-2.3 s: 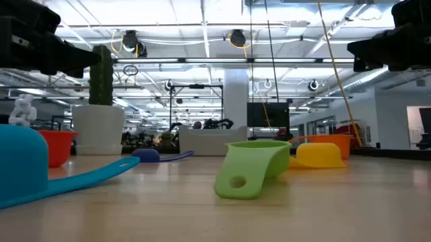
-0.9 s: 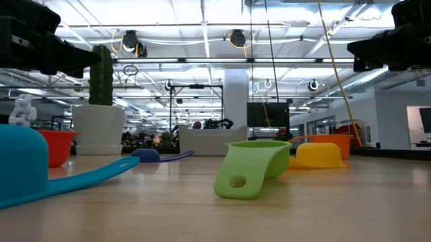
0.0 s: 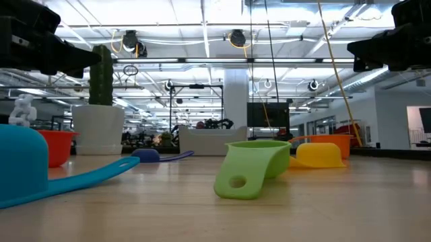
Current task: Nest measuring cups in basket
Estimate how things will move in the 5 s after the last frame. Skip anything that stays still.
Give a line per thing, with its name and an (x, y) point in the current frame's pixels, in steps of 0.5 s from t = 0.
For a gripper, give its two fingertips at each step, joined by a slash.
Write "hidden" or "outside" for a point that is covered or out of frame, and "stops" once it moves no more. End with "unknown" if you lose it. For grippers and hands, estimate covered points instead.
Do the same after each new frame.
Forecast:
robot's right gripper: (352, 58)/(352, 58) (352, 58)/(352, 58) (352, 58)/(352, 58) (352, 58)/(352, 58) (351, 41)/(351, 41) (352, 22)/(352, 22) outside outside outside (295, 7)/(296, 8) (309, 69)/(312, 68)

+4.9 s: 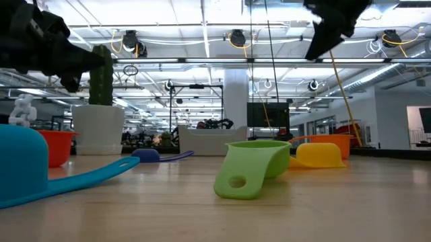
orange measuring cup: (329, 146) (329, 146) (329, 146) (329, 146) (328, 144) (318, 130) (290, 109) (262, 112) (233, 115) (230, 122) (231, 128)
robot's left gripper: (105, 64)/(105, 62) (108, 78)/(108, 77) (110, 83)/(110, 81) (110, 82)/(110, 81) (112, 76)/(111, 75) (112, 76)/(111, 75) (113, 76)/(112, 75) (113, 74)/(113, 73) (113, 75)/(113, 73) (113, 74)/(113, 73) (114, 69)/(114, 68)
robot's right gripper: (307, 59)/(310, 59) (312, 105)/(315, 100) (324, 130)/(326, 121) (327, 143)/(329, 133) (327, 142)/(327, 140) (313, 131)/(313, 131) (288, 100)/(288, 100) (253, 101)/(253, 101) (231, 112)/(231, 112) (236, 117)/(236, 117) (239, 124)/(239, 124)

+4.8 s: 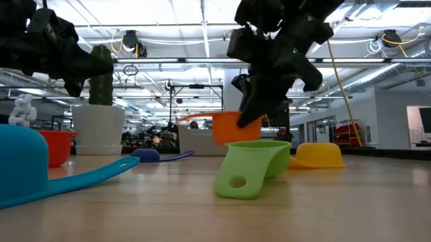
orange measuring cup: (232, 128) (231, 129) (232, 134) (234, 139) (235, 143) stops
robot's left gripper: (114, 70)/(114, 68) (114, 69)/(114, 68) (114, 69)/(114, 68) (114, 69)/(114, 67) (114, 68)/(114, 67) (111, 48)/(110, 46) (112, 33)/(111, 31) outside outside outside outside
robot's right gripper: (238, 124)/(238, 124) (240, 129)/(240, 129) (242, 134)/(240, 133) (243, 134)/(241, 134) (244, 132)/(239, 131) (256, 83)/(249, 84) (329, 17)/(313, 33) outside/(406, 34) outside outside outside

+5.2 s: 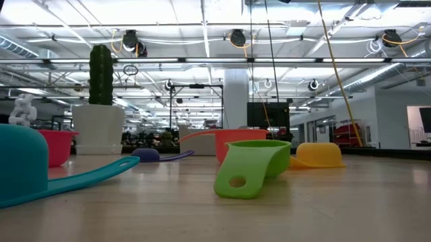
blue measuring cup: hidden hidden hidden hidden hidden (409, 167) (411, 161) (409, 157) (406, 155) (392, 86) (342, 28)
robot's left gripper: outside outside outside outside outside outside (384, 142)/(381, 184) (380, 163)/(376, 181) (371, 165)/(371, 167) (377, 49)/(377, 49) outside

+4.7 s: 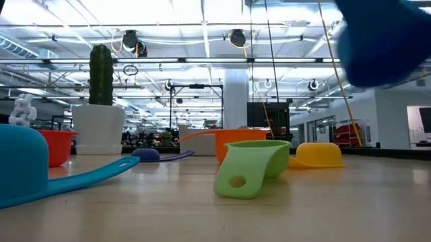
blue measuring cup: (384, 39) (314, 20) (262, 20) (246, 50) (246, 82) (247, 95) (241, 115) (241, 124) (242, 128) (241, 138) (240, 140)
robot's left gripper: outside outside outside (196, 22)/(195, 22) (214, 65)/(214, 65) (212, 65)/(212, 63) (213, 82)/(214, 76) (210, 96)/(213, 89) (203, 106)/(211, 95) (198, 94)/(208, 83) (201, 116)/(216, 129)
robot's right gripper: outside outside (366, 60)/(364, 62) (330, 42)/(328, 45) (317, 35)/(315, 38) (319, 35)/(317, 38) (319, 34)/(317, 37) (319, 34)/(317, 37) (319, 34)/(317, 37) stops

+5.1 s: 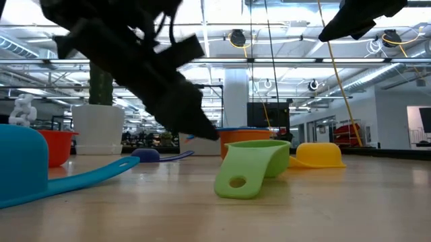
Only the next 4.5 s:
robot's left gripper: (203, 124)/(217, 139) (198, 142)/(209, 157) (200, 144)/(207, 153) (201, 148)/(205, 152) (200, 148)/(204, 153) (200, 149)/(203, 154) (194, 146)/(202, 155) (162, 109)/(166, 106) (90, 74)/(82, 66) (14, 87)/(1, 83)
robot's right gripper: (322, 34)/(320, 38) (324, 36)/(321, 40) (324, 36)/(322, 40) (324, 36)/(322, 40) (326, 36)/(324, 40) (326, 36)/(324, 40) (326, 36)/(324, 40) (326, 36)/(324, 40) (328, 36)/(326, 40) (328, 41)/(325, 45)

